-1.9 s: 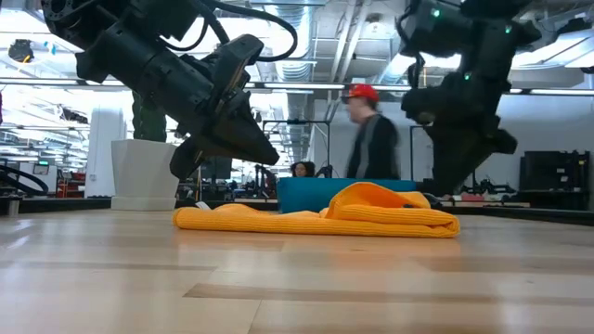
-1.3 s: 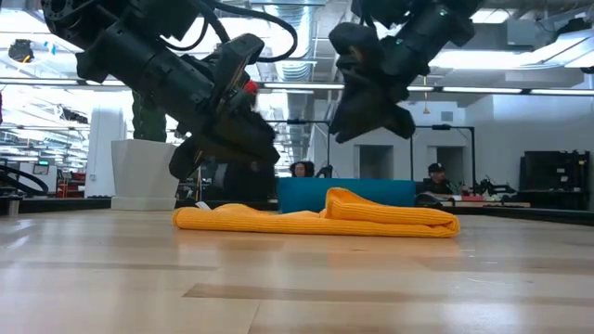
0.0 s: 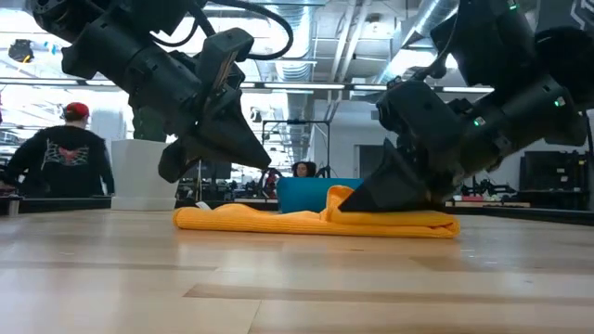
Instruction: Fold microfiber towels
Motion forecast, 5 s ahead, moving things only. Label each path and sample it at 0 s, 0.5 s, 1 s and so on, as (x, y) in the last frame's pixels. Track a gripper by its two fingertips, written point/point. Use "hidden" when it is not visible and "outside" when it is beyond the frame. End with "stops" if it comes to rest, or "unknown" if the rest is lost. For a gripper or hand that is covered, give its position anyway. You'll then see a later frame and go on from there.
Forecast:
orange microfiber towel: (319, 220) (316, 219) (316, 221) (316, 221) (316, 221) (316, 221) (314, 221) (316, 221) (310, 221) (281, 222) (269, 222)
robot's left gripper: (268, 164)/(268, 164) (266, 166)/(266, 166) (265, 168)/(265, 168) (265, 168)/(265, 167) (262, 157)/(262, 157) (224, 109)/(224, 109) (213, 180)/(213, 180) (187, 210)/(187, 210) (162, 233)/(162, 233) (140, 161)/(148, 154) (171, 94)/(185, 74)
robot's right gripper: (340, 212)/(341, 212) (318, 185)/(319, 186) (319, 205)/(320, 206) (332, 187)/(333, 187) (329, 207)/(329, 207) (334, 123)/(334, 124) (321, 228)/(322, 229) (305, 148)/(306, 149) (305, 155)/(307, 156) (309, 113)/(311, 116) (376, 62)/(376, 66)

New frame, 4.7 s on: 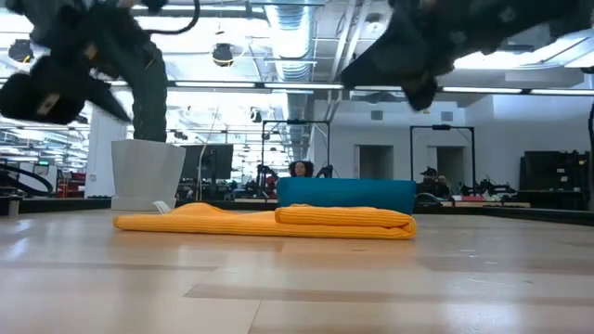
robot's left gripper: (132, 126)/(147, 109) (147, 115)/(166, 91) (90, 215)/(140, 192) (102, 238)/(149, 220) (104, 238)/(129, 230) (119, 205)/(155, 193) (107, 237)/(156, 226) (128, 235)/(155, 228) (141, 229)/(142, 229) (148, 223)/(149, 222) (138, 226)/(139, 225)
robot's right gripper: (336, 84)/(337, 86) (394, 69)/(395, 76) (402, 118)/(404, 125) (402, 123)/(404, 129) (403, 123)/(404, 129) (403, 124)/(404, 129) (404, 124)/(405, 129) (402, 124)/(403, 129) (374, 130)/(375, 135) (319, 183)/(319, 183) (279, 185)/(279, 186)

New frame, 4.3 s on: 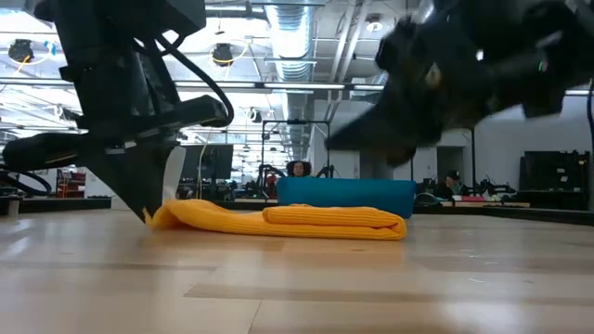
orange microfiber towel: (276, 221) (272, 220) (269, 218) (275, 213) (289, 204) (291, 195) (292, 197) (295, 201) (297, 206) (316, 208) (332, 208)
robot's left gripper: (153, 221)/(156, 220) (140, 225)/(141, 225) (133, 226)/(134, 226) (153, 170)/(154, 170) (256, 134)/(257, 133) (280, 118)/(281, 117) (277, 120)/(277, 119) (280, 120)/(281, 119) (306, 162)/(307, 161) (325, 184)/(326, 183) (352, 170)/(353, 169)
robot's right gripper: (327, 142)/(327, 143) (286, 185)/(286, 185) (283, 237)/(283, 237) (285, 238)/(285, 238) (273, 230)/(273, 230) (256, 224)/(257, 224) (251, 196)/(253, 196) (327, 187)/(328, 187) (344, 209)/(346, 208) (345, 216)/(346, 215) (345, 216)/(347, 215)

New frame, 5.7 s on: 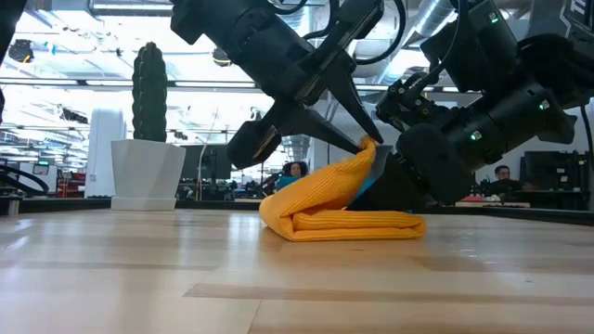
orange microfiber towel: (339, 205) (340, 206) (341, 208) (342, 211) (343, 212) (343, 212) (352, 215) (367, 220) stops
robot's left gripper: (369, 154)/(379, 143) (377, 139)/(404, 104) (328, 84)/(349, 55) (269, 96)/(291, 74) (256, 105)/(277, 88) (253, 114)/(273, 97) (268, 116)/(288, 101) (293, 214)/(316, 212) (297, 211)/(320, 208) (307, 180)/(329, 172) (305, 167)/(326, 159)
robot's right gripper: (346, 216)/(347, 215) (347, 220)/(348, 218) (393, 197)/(393, 196) (323, 140)/(324, 142) (374, 178)/(375, 177) (321, 118)/(324, 121) (296, 217)/(298, 219) (325, 220)/(327, 223) (374, 169)/(377, 171) (367, 215)/(370, 216) (370, 136)/(372, 142)

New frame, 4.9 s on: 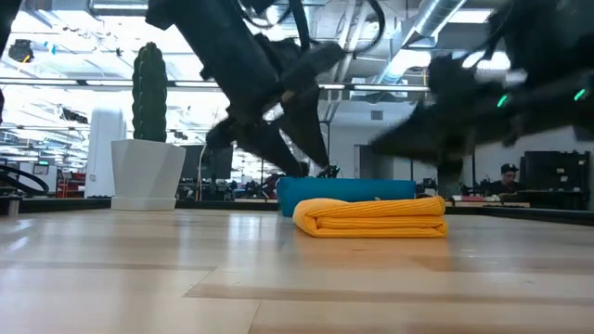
orange microfiber towel: (369, 218) (370, 219) (370, 218) (370, 218) (368, 217) (342, 200) (301, 173) (308, 173) (327, 179) (343, 184) (343, 185)
robot's left gripper: (303, 177)/(325, 169) (305, 164)/(325, 155) (278, 25)/outside outside outside outside outside outside outside outside outside
robot's right gripper: (369, 154)/(371, 158) (401, 213)/(402, 218) (383, 95)/(384, 99) (366, 170)/(359, 173) (348, 225)/(339, 221) (356, 240)/(354, 240) (300, 155)/(301, 155) (323, 146)/(325, 147) (350, 165)/(351, 165) (362, 171)/(378, 174) (326, 106)/(335, 114)

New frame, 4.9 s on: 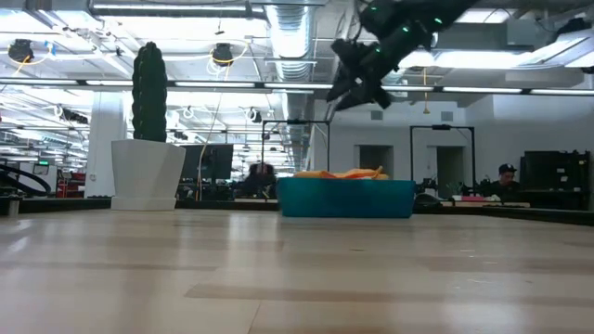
robot's left gripper: outside outside outside (197, 5)/outside (161, 17)/outside (141, 78)/(135, 53) (140, 71)/(131, 47) stops
robot's right gripper: (328, 104)/(338, 113) (355, 175)/(360, 178) (358, 52)/(360, 57) outside (469, 48)/(462, 59) (455, 92)/(453, 100) (463, 91)/(459, 100) stops

